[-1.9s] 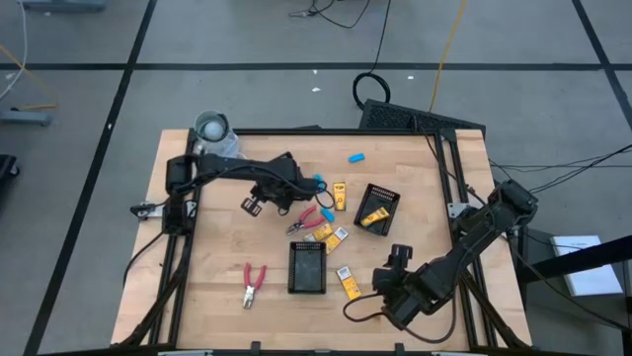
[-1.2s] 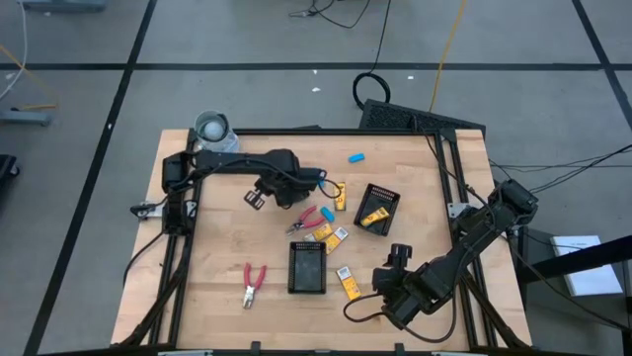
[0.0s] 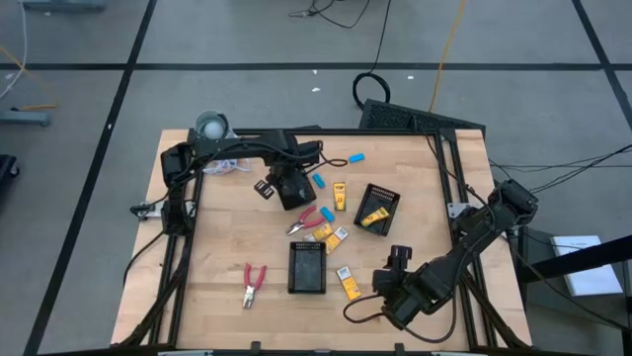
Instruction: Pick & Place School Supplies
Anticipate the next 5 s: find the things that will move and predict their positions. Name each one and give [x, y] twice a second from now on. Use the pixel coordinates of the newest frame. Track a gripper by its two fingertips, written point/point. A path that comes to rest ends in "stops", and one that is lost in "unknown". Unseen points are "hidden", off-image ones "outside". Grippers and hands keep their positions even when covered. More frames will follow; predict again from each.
robot's left gripper: [281, 181]/[277, 185] [284, 170]/[278, 177] [288, 139]/[285, 151] [261, 197]/[258, 209] [261, 210]/[260, 222] [269, 200]/[271, 212] [273, 202]/[274, 214] [273, 212]/[273, 224] [293, 232]/[291, 245] [320, 261]/[315, 273] [340, 276]/[333, 286]
robot's right gripper: [383, 286]/[385, 267] [383, 287]/[384, 267] [375, 286]/[375, 267] [345, 291]/[340, 272] [347, 281]/[342, 263] [354, 270]/[350, 253] [350, 296]/[349, 281] [343, 294]/[348, 279] [349, 282]/[353, 262] [375, 261]/[379, 241] [387, 255]/[392, 235]

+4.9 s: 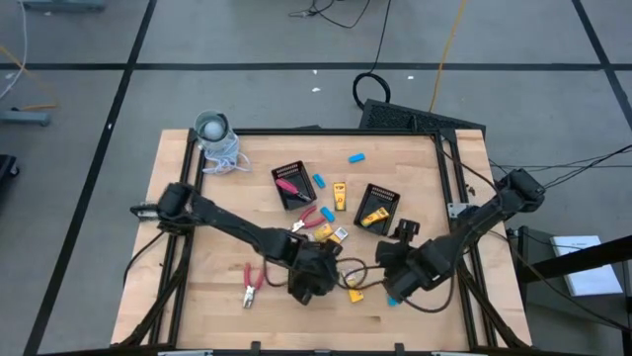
yellow flat case: [353, 285] [353, 285] [353, 285] [353, 285] [353, 285] [353, 285] [353, 285] [351, 285] [351, 285] [352, 282] [354, 269]
robot's left gripper: [338, 275]/[331, 285] [353, 274]/[345, 283] [352, 281]/[343, 289] [331, 263]/[323, 272] [301, 248]/[295, 259] [289, 241]/[285, 253] [284, 238]/[280, 250] [283, 236]/[280, 248] stops
robot's right gripper: [384, 256]/[389, 236] [393, 250]/[398, 230] [408, 236]/[416, 216] [387, 268]/[392, 248] [365, 294]/[366, 274] [361, 298]/[362, 280] [348, 298]/[351, 281] [348, 296]/[350, 279] [353, 289]/[355, 280] [351, 286]/[352, 282] [348, 270]/[349, 265]

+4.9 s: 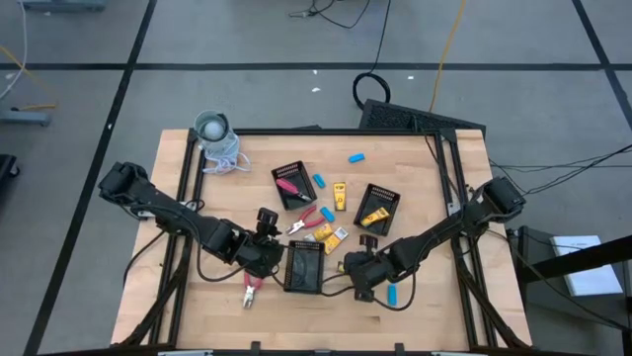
yellow flat case: [354, 269] hidden hidden hidden hidden hidden hidden hidden hidden [375, 220] [375, 220]
robot's left gripper: [282, 232]/[279, 244] [281, 230]/[278, 241] [288, 216]/[287, 228] [292, 211]/[292, 223] [292, 210]/[292, 223] [287, 205]/[288, 217] [283, 202]/[284, 214] [277, 197]/[278, 210] stops
robot's right gripper: [349, 271]/[350, 267] [350, 245]/[350, 241] [370, 216]/[370, 212] [376, 220]/[376, 217] [369, 222]/[369, 207] [357, 231]/[355, 215] [352, 248]/[347, 232] [344, 244]/[338, 227] [344, 248]/[338, 232] [343, 241]/[336, 225] [339, 236]/[333, 221]

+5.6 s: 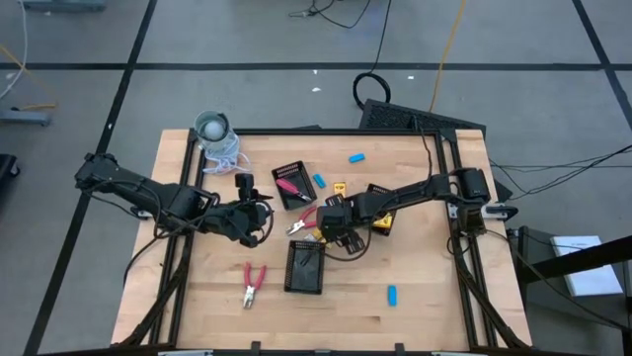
yellow flat case: hidden hidden hidden hidden [334, 218] hidden hidden hidden hidden hidden [379, 205]
robot's left gripper: [274, 197]/[274, 210] [274, 197]/[274, 209] [274, 197]/[274, 210] [274, 197]/[274, 210] [273, 196]/[274, 209] [273, 196]/[273, 209] [273, 197]/[273, 209] [273, 197]/[273, 209] [273, 196]/[273, 209] [272, 198]/[272, 211] [273, 215]/[273, 228]
robot's right gripper: [340, 237]/[333, 221] [340, 240]/[334, 226] [337, 237]/[334, 231] [340, 235]/[339, 234] [339, 229]/[339, 227] [351, 205]/[351, 204] [377, 201]/[377, 199] [385, 208]/[385, 206] [383, 210]/[383, 200] [375, 235]/[375, 220] [388, 291]/[390, 274]

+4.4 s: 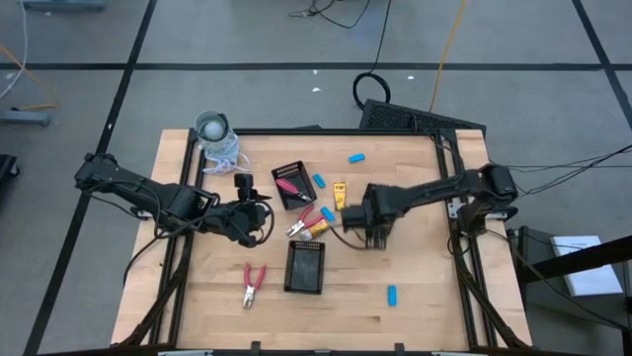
blue eraser: [392, 295] hidden hidden hidden hidden [386, 293] [384, 293] hidden hidden [349, 271] [348, 270]
robot's left gripper: [272, 197]/[273, 210] [271, 212]/[271, 225] [277, 226]/[277, 239] [278, 232]/[278, 245] [277, 235]/[277, 248] [277, 235]/[276, 248] [277, 234]/[276, 247] [277, 231]/[277, 244] [277, 227]/[278, 240] stops
robot's right gripper: [376, 225]/[377, 210] [385, 285]/[386, 269] [397, 309]/[400, 294] [396, 305]/[401, 292] [376, 295]/[383, 286] [385, 301]/[392, 291] [384, 299]/[391, 288] [388, 290]/[391, 284] [376, 284]/[377, 281] [350, 274]/[350, 274] [352, 275]/[352, 274]

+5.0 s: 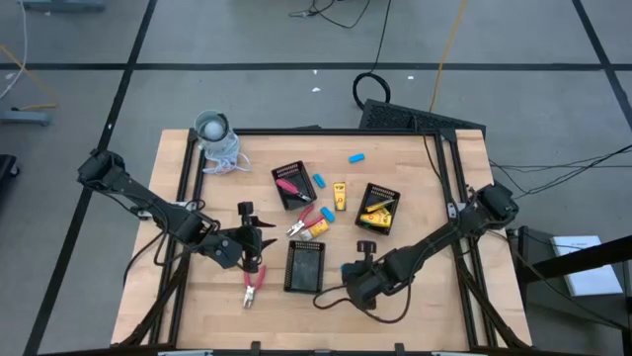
blue eraser: [348, 270] hidden hidden hidden hidden hidden [339, 292] [339, 292] [339, 292] hidden hidden
robot's right gripper: [352, 275]/[352, 274] [349, 280]/[348, 263] [354, 280]/[354, 263] [351, 277]/[351, 264] [350, 277]/[350, 273] [345, 274]/[345, 271] [333, 267]/[333, 267] [344, 289]/[344, 289] [345, 316]/[344, 307] [340, 310]/[340, 291] [338, 303]/[338, 284]

